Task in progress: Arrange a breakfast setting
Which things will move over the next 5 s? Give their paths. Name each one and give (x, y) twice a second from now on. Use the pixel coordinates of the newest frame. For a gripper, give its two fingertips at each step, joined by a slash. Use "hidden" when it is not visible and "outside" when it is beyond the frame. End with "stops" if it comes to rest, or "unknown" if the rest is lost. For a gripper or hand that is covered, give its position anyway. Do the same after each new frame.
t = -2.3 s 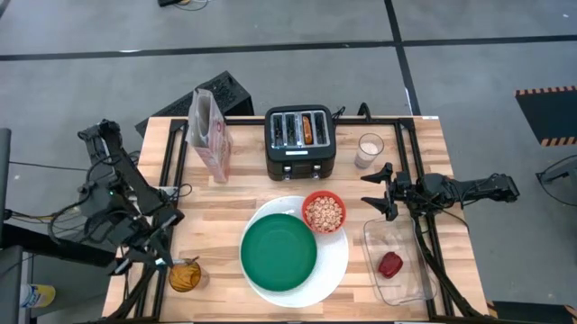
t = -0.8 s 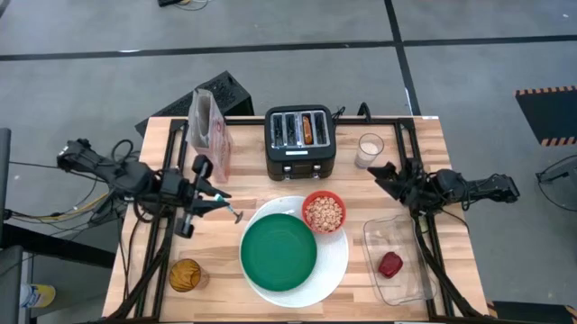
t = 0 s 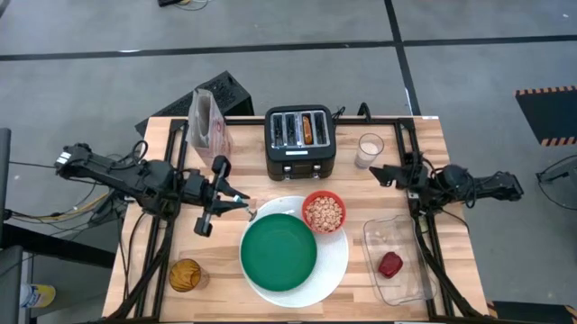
robot's left gripper: (248, 200)/(247, 204) (248, 199)/(247, 203) (246, 210)/(244, 214) (249, 221)/(247, 224) (248, 232)/(247, 235) stops
robot's right gripper: (384, 165)/(369, 168) (379, 155)/(363, 156) (328, 171)/(322, 181) (281, 192)/(282, 207) (250, 212)/(254, 226) (245, 216)/(250, 228) (245, 215)/(250, 225) (246, 215)/(248, 218) (246, 216)/(248, 218) (245, 209)/(248, 216) (244, 202)/(247, 212)

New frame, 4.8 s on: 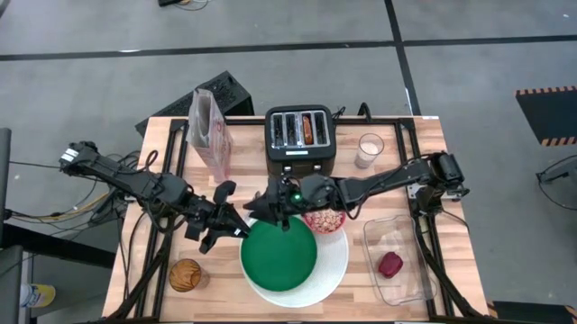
spoon with teal handle: (249, 212) (253, 209) (252, 204) (253, 206) (277, 200) (307, 192) (326, 192) (344, 193) (342, 211) (335, 234) (328, 257)
robot's left gripper: (249, 232)/(248, 235) (258, 229)/(257, 232) (259, 227)/(257, 231) (258, 228)/(254, 239) (247, 220)/(243, 235) (232, 188)/(232, 205) (228, 187)/(228, 203) (230, 181)/(230, 198) stops
robot's right gripper: (244, 205)/(248, 214) (243, 202)/(247, 210) (244, 206)/(246, 208) (245, 211)/(246, 212) (260, 206)/(261, 206) (300, 191)/(301, 191) (344, 172)/(346, 171) (343, 188)/(344, 188) (336, 224)/(337, 225) (327, 246)/(328, 247) (319, 262)/(321, 263)

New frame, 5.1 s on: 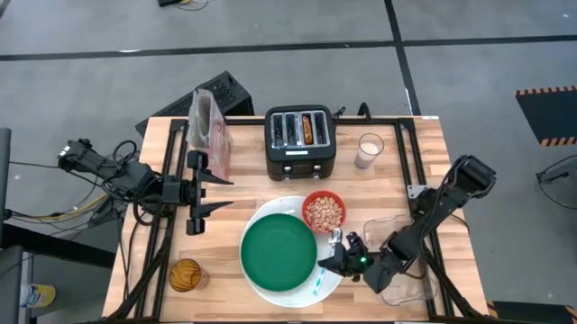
robot's left gripper: (233, 185)/(232, 201) (233, 186)/(232, 203) (233, 186)/(232, 203) (233, 187)/(232, 203) (233, 187)/(232, 203) (226, 184)/(225, 201) (224, 183)/(223, 199) (185, 172)/(181, 188) (189, 181)/(184, 195) (205, 205)/(199, 217) (215, 219)/(209, 230)
robot's right gripper: (319, 265)/(320, 266) (314, 282)/(315, 283) (319, 275)/(321, 276) (319, 271)/(322, 272) (318, 270)/(321, 271) (317, 269)/(321, 271) (311, 272)/(319, 276) (307, 256)/(312, 260) (310, 203)/(312, 205) (318, 182)/(319, 185) (319, 182)/(320, 185)

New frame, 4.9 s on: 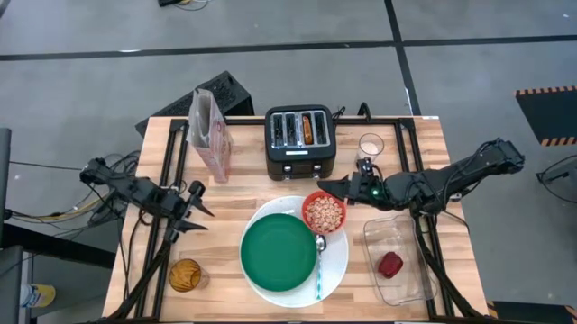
robot's right gripper: (319, 182)/(320, 185) (322, 184)/(324, 187) (348, 196)/(353, 200) (383, 226)/(392, 228) (388, 242)/(399, 243) (381, 256)/(397, 258) (386, 262)/(405, 263) (384, 263)/(402, 263) (382, 266)/(403, 267) stops

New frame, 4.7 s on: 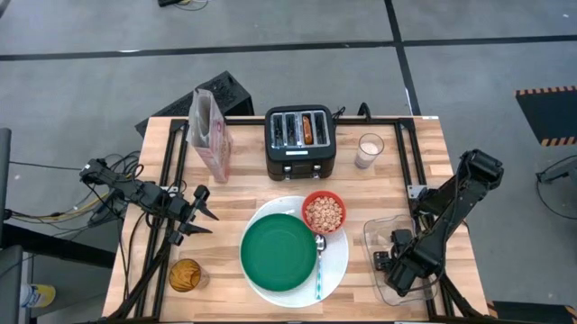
red apple: (396, 270) (396, 274) (397, 278) (396, 280) (393, 284) (391, 287) (391, 285) (392, 283) (394, 276) (396, 270) (397, 269)
robot's right gripper: (387, 263)/(411, 263) (386, 267)/(405, 266) (390, 261)/(404, 261) (390, 269)/(409, 271) (391, 275)/(413, 276) (385, 280)/(410, 283) (388, 288)/(411, 287) (387, 291)/(410, 290) (379, 280)/(402, 281) (383, 271)/(407, 271) (386, 271)/(407, 271)

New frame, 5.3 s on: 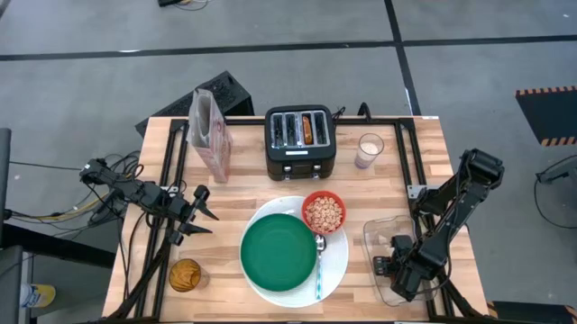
red apple: (397, 269) (386, 249) (364, 211) (334, 198) (311, 218) (301, 243) (298, 260) (299, 266) (296, 267) (289, 268) (281, 268)
robot's right gripper: (386, 270)/(403, 270) (374, 249)/(387, 250) (356, 210)/(365, 208) (325, 203)/(333, 190) (303, 226)/(308, 211) (294, 256)/(298, 242) (293, 270)/(298, 256) (295, 280)/(300, 264) (293, 270)/(301, 256) stops

